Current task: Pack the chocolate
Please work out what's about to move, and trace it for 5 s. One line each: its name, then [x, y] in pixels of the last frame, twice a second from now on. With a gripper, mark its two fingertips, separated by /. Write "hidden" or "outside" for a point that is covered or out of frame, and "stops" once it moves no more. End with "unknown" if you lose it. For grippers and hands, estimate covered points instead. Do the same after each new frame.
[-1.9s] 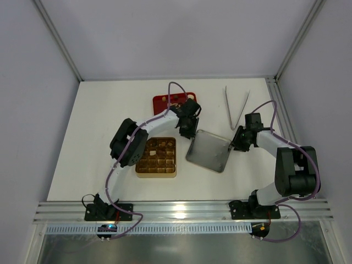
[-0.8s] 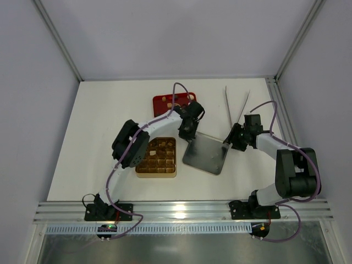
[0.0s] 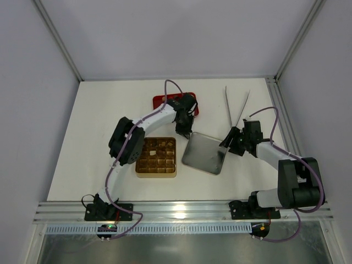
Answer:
square tin lid with bear print and silver underside: [204, 153] [204, 153] [204, 153] [205, 152] [205, 148] [208, 146] [207, 146] [205, 144] [206, 140] [206, 132] [203, 117]
robot's left gripper: [189, 139]/[189, 139] [184, 140]/[193, 142] [187, 136]/[193, 138] [192, 134]/[193, 135] [189, 132]/[190, 132] [191, 132]/[191, 132] [190, 130]/[190, 130] [189, 131]/[189, 131] [186, 128]/[191, 128] [177, 114]/[189, 117] [182, 129]/[195, 144]
robot's right gripper: [220, 145]/[229, 150] [220, 145]/[228, 150] [220, 143]/[228, 148] [220, 142]/[228, 147] [220, 142]/[228, 147] [219, 142]/[228, 147] [217, 144]/[224, 148] [214, 146]/[217, 148] [215, 141]/[215, 141] [216, 133]/[217, 134] [214, 118]/[215, 119]

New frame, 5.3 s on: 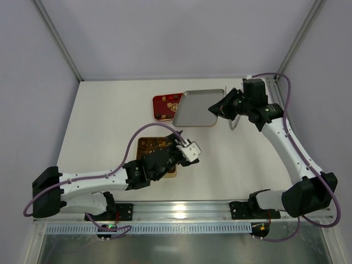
square tin lid with bear print and silver underside: [199, 108] [197, 114] [192, 117] [190, 117] [189, 114] [186, 114] [183, 118] [167, 117] [154, 122] [156, 141] [154, 146]
robot's left gripper: [183, 131]/[195, 147] [189, 123]/[199, 136] [192, 121]/[197, 127] [195, 122]/[196, 123] [196, 120]/[197, 121] [196, 118]/[197, 120] [192, 122]/[193, 123] [178, 115]/[180, 117] [148, 114]/[149, 114] [149, 129]/[149, 129] [147, 133]/[147, 132]
robot's right gripper: [210, 109]/[210, 110] [208, 116]/[209, 117] [204, 118]/[205, 119] [201, 117]/[202, 118] [197, 114]/[201, 119] [195, 109]/[204, 118] [196, 93]/[208, 104] [207, 79]/[218, 91] [198, 105]/[211, 115] [187, 125]/[201, 132] [181, 129]/[195, 135]

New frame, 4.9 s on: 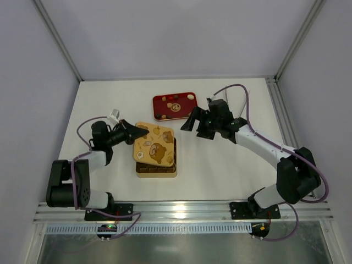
square tin lid with bear print and silver underside: [154, 144] [153, 151] [153, 153] [153, 153] [154, 155] [155, 156] [156, 157] [156, 157] [156, 157] [158, 155] [158, 155]
robot's left gripper: [148, 132]/[148, 131] [148, 139]/[148, 138] [146, 145]/[148, 141] [142, 145]/[146, 140] [137, 146]/[142, 141] [135, 149]/[140, 143] [133, 150]/[138, 145] [133, 154]/[140, 149] [135, 152]/[142, 147] [138, 151]/[145, 146] [138, 151]/[145, 146]
robot's right gripper: [182, 129]/[196, 135] [179, 133]/[193, 138] [176, 135]/[191, 140] [175, 136]/[190, 141] [174, 137]/[189, 142] [172, 138]/[187, 142] [171, 142]/[186, 146] [169, 144]/[184, 148] [167, 145]/[180, 147] stops

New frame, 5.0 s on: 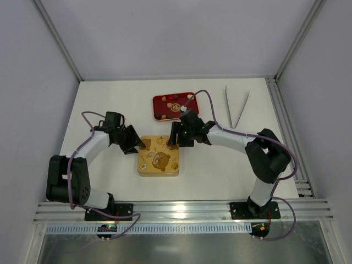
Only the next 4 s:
square tin lid with bear print and silver underside: [158, 155] [158, 155] [163, 151] [169, 149] stops
gold chocolate tin with compartments: [158, 157] [158, 157] [163, 154] [169, 151] stops
robot's left gripper: [138, 151]/[145, 146] [140, 148]/[146, 143] [145, 145]/[151, 140] [150, 142]/[155, 138] [148, 143]/[155, 138] [146, 141]/[152, 137] [148, 137]/[151, 135] [145, 140]/[150, 136] [134, 122]/[144, 119]
robot's right gripper: [169, 144]/[179, 145] [168, 145]/[179, 146] [175, 138]/[182, 139] [179, 136]/[187, 138] [178, 136]/[186, 138] [178, 137]/[186, 139] [180, 139]/[187, 140] [185, 140]/[195, 143] [195, 113]/[211, 116]

